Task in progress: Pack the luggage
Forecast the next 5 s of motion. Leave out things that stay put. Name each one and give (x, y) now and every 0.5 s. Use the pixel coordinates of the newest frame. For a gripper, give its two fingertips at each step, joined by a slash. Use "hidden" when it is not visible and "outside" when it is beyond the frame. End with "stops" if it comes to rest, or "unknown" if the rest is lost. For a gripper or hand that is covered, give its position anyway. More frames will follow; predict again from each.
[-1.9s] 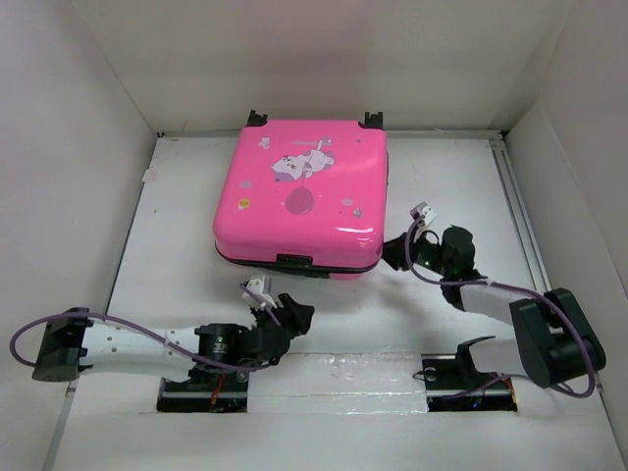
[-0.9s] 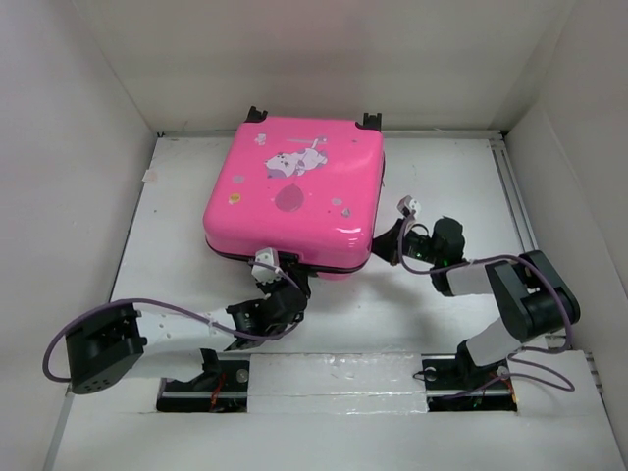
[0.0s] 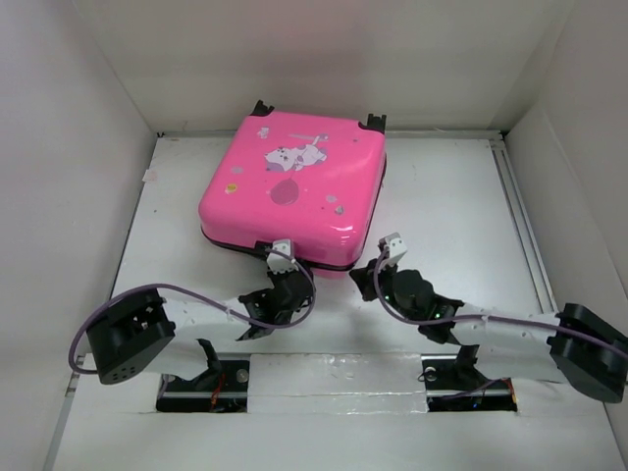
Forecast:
pink hard-shell suitcase: (295, 190) (293, 187) (293, 187) (294, 187) (313, 188) (334, 197) (336, 198) (336, 198) (336, 198) (333, 196) (319, 191)
robot's left gripper: (298, 271)/(310, 270) (287, 268)/(309, 263) (229, 256)/(239, 243) (245, 250)/(253, 242) (265, 246)/(269, 244) (325, 281)/(328, 280) (303, 287)/(321, 286) (279, 201)/(300, 195) (227, 198)/(238, 184) (237, 232)/(247, 219) (246, 249)/(257, 238)
robot's right gripper: (348, 274)/(348, 274) (316, 274)/(316, 274) (317, 276)/(317, 276) (318, 276)/(318, 276) (331, 277)/(331, 277) (326, 280)/(326, 280) (326, 296)/(338, 287) (371, 228)/(371, 228) (441, 195)/(441, 195) (398, 179)/(398, 179) (374, 139)/(380, 139)

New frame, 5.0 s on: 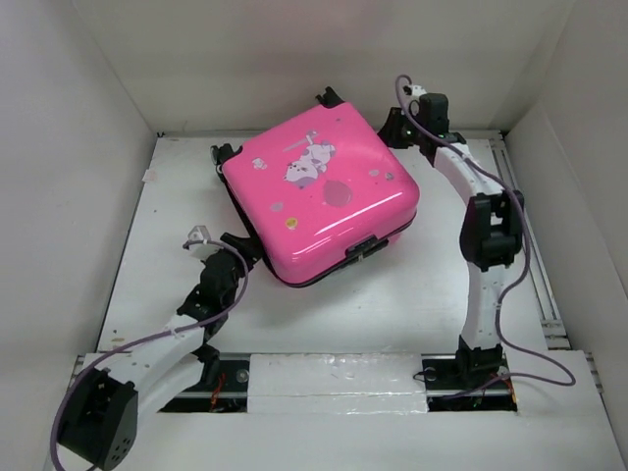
pink hard-shell suitcase: (319, 191) (325, 191) (329, 190) (328, 189) (325, 187) (325, 186) (325, 187) (339, 190) (344, 193) (345, 206) (346, 208)
robot's left gripper: (246, 249)/(257, 238) (247, 234)/(257, 226) (254, 253)/(256, 252) (271, 255)/(273, 254) (274, 255)/(276, 255) (274, 255)/(276, 254) (275, 256)/(277, 256) (279, 260)/(281, 259) (234, 235)/(256, 217) (237, 164)/(246, 139) (249, 168)/(255, 146)
robot's right gripper: (374, 138)/(380, 139) (399, 201)/(399, 201) (381, 250)/(385, 248) (376, 246)/(377, 245) (368, 245)/(371, 243) (371, 239)/(373, 238) (348, 264)/(348, 264) (306, 280)/(306, 280) (313, 288)/(313, 288) (315, 306)/(315, 306) (318, 309)/(318, 309)

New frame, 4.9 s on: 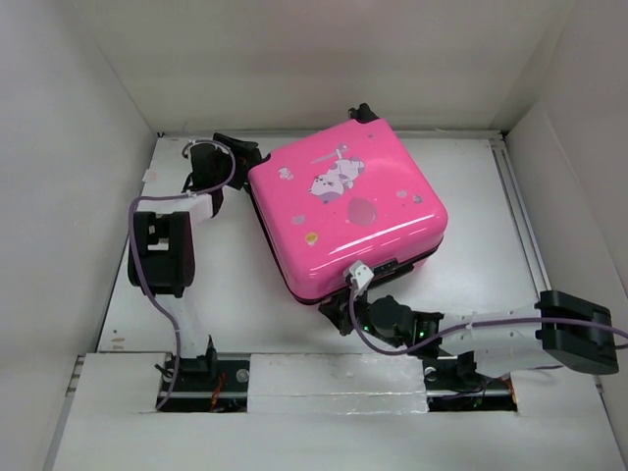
pink hard-shell suitcase: (346, 208) (339, 206) (310, 197) (308, 203) (301, 202) (303, 200) (299, 195) (296, 193) (296, 193) (298, 193) (293, 188)
robot's left gripper: (248, 169)/(255, 145) (248, 167)/(249, 151) (199, 218)/(201, 201) (189, 214)/(194, 197) (185, 212)/(192, 195) (190, 237)/(198, 219) (189, 168)/(202, 156) (309, 89)/(321, 85) (331, 289)/(334, 290) (330, 272)/(333, 272) (345, 270)/(347, 270)
robot's right gripper: (318, 309)/(318, 309) (324, 303)/(324, 303) (363, 267)/(363, 267) (361, 291)/(361, 291) (366, 277)/(366, 277) (376, 269)/(376, 269) (373, 265)/(373, 265) (371, 255)/(371, 255) (376, 241)/(376, 241) (369, 270)/(369, 270) (344, 278)/(344, 278)

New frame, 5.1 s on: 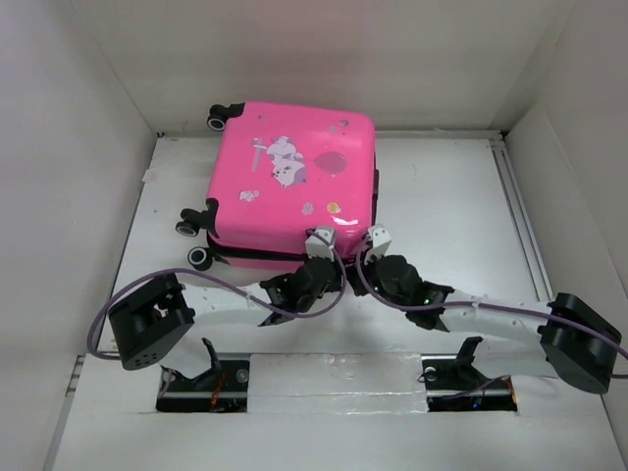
pink hard-shell suitcase: (291, 186) (286, 185) (286, 185) (286, 185) (286, 185) (287, 184) (333, 176) (343, 180) (348, 177) stops
robot's left gripper: (337, 264)/(342, 265) (264, 253)/(292, 243) (168, 214)/(177, 183) (173, 248)/(170, 217) (185, 228)/(183, 202) (191, 212)/(189, 195) (257, 217)/(263, 204) (299, 241)/(310, 232) (312, 241)/(332, 231) (212, 186)/(227, 159) (226, 189)/(231, 161)
robot's right gripper: (341, 272)/(341, 272) (336, 267)/(336, 267) (335, 267)/(335, 267) (334, 268)/(334, 268) (331, 268)/(331, 268) (331, 264)/(331, 264) (378, 235)/(378, 235) (323, 278)/(323, 278) (316, 267)/(316, 267) stops

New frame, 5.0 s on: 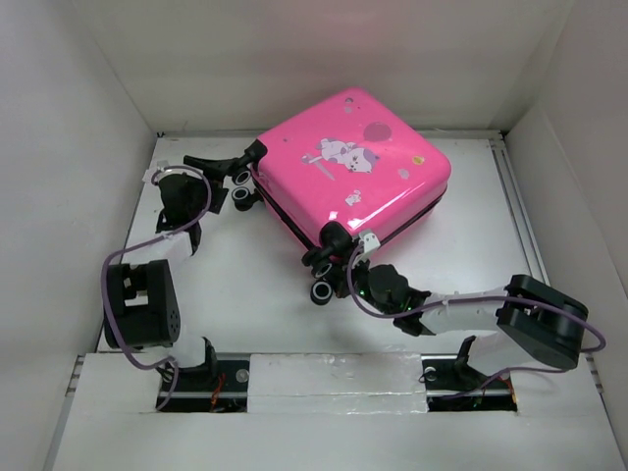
pink hard-shell suitcase: (348, 177) (348, 177) (348, 178) (319, 178) (325, 174) (328, 172) (323, 173) (324, 176) (326, 182) (330, 182) (337, 178)
robot's left gripper: (226, 189)/(231, 161) (236, 171)/(239, 151) (235, 170)/(236, 157) (228, 223)/(231, 213) (251, 229)/(257, 220) (283, 229)/(293, 223) (313, 255)/(323, 253) (320, 244)/(331, 241) (296, 251)/(319, 249) (335, 265)/(337, 266) (354, 268)/(357, 268)
robot's right gripper: (319, 271)/(319, 271) (318, 272)/(318, 272) (326, 272)/(326, 272) (367, 249)/(367, 249) (345, 239)/(345, 239) (322, 235)/(322, 235) (315, 274)/(315, 274) (309, 261)/(309, 261) (330, 275)/(330, 275) (353, 272)/(353, 272) (352, 274)/(352, 274)

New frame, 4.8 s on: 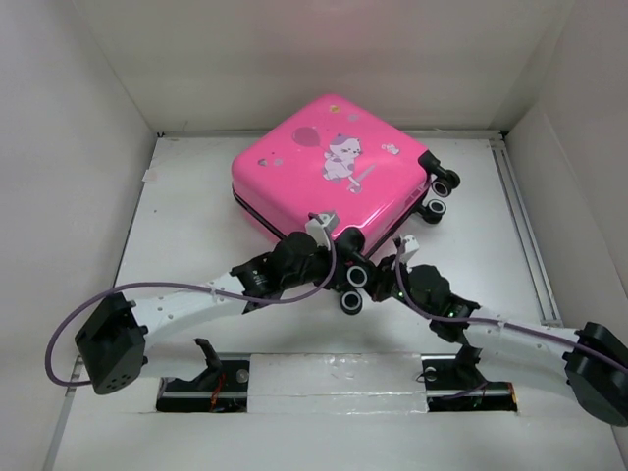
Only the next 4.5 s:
pink hard-shell suitcase: (332, 182) (346, 173) stops
robot's left gripper: (352, 272)/(354, 273) (377, 259)/(379, 260) (353, 254)/(376, 255) (300, 226)/(315, 226) (310, 263)/(329, 265) (329, 255)/(344, 258) (339, 257)/(342, 258) (318, 249)/(321, 249) (302, 245)/(307, 245) (244, 232)/(275, 219)
robot's right gripper: (352, 277)/(352, 277) (348, 272)/(348, 272) (326, 264)/(329, 263) (297, 300)/(310, 291) (341, 266)/(371, 253) (358, 246)/(391, 234) (356, 241)/(379, 232) (358, 242)/(379, 232) (357, 245)/(378, 234) (337, 262)/(357, 248)

